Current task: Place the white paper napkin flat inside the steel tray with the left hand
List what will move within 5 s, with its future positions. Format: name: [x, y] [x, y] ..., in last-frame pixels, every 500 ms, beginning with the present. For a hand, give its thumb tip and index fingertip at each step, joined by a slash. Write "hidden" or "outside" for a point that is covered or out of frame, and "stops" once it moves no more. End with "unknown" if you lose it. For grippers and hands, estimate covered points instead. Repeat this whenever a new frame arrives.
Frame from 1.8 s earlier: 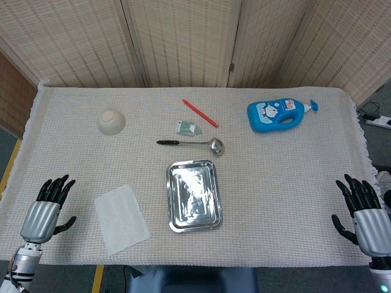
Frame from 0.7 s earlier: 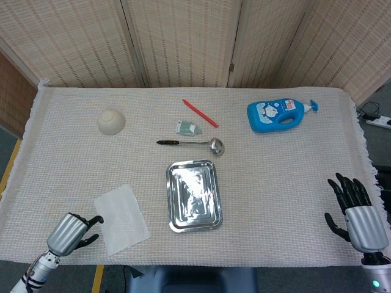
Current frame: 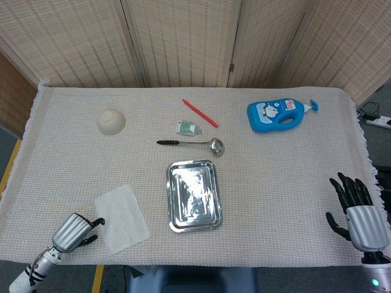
white paper napkin: [121, 219] [123, 218] [127, 216] [127, 213] [125, 211] [134, 199] [159, 195] [190, 198] [198, 200] [195, 198] [191, 194]
left robot hand: [97, 236]/[103, 223] [103, 233]/[109, 220] [111, 231]/[116, 220] [112, 226]/[117, 218] [111, 222]/[115, 215] [115, 209]/[121, 202] [140, 200]/[146, 194] [173, 201]/[178, 196] [182, 204]/[189, 197] [178, 204]/[189, 192] [173, 199]/[185, 183]
right robot hand: [327, 213]/[331, 179] [333, 210]/[338, 176] [338, 207]/[345, 173] [337, 207]/[344, 173] [335, 208]/[341, 173] [338, 210]/[345, 175] [342, 214]/[352, 178] [353, 217]/[365, 181] [357, 218]/[371, 182] stops

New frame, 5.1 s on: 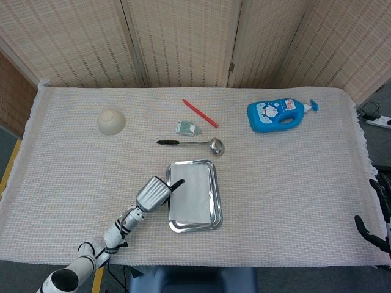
white paper napkin: [190, 193] [190, 196] [192, 197] [193, 196] [195, 198] [198, 199] [199, 198] [199, 198] [199, 198] [199, 198] [197, 195]
left robot hand: [172, 197]/[184, 181] [171, 200]/[184, 184] [172, 203]/[189, 184] [176, 204]/[195, 183] [179, 208]/[199, 186] [183, 223]/[208, 192] [181, 223]/[206, 190] [177, 225]/[194, 209] [186, 230]/[199, 222] [189, 228]/[200, 222] [186, 227]/[196, 220]
right robot hand: [356, 216]/[370, 180] [354, 217]/[367, 181] [353, 219]/[367, 182] [355, 219]/[369, 182] [352, 220]/[364, 183] [353, 220]/[366, 184] [354, 220]/[367, 184] [350, 221]/[362, 184] [351, 219]/[364, 183] [354, 219]/[368, 183] [355, 218]/[369, 182]

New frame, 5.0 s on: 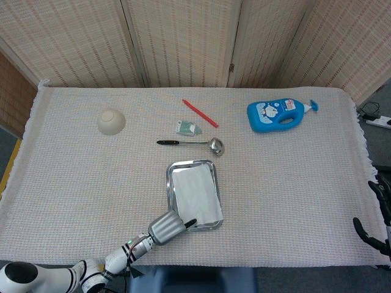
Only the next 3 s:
left robot hand: [186, 227]/[196, 220] [181, 225]/[191, 218] [178, 223]/[188, 215] [177, 222]/[186, 214] [175, 224]/[191, 211] [115, 215]/[128, 193] [79, 209]/[90, 183]
right robot hand: [355, 218]/[369, 182] [353, 219]/[367, 182] [353, 217]/[366, 181] [351, 217]/[365, 181] [351, 218]/[364, 181] [344, 217]/[354, 181] [340, 216]/[348, 181]

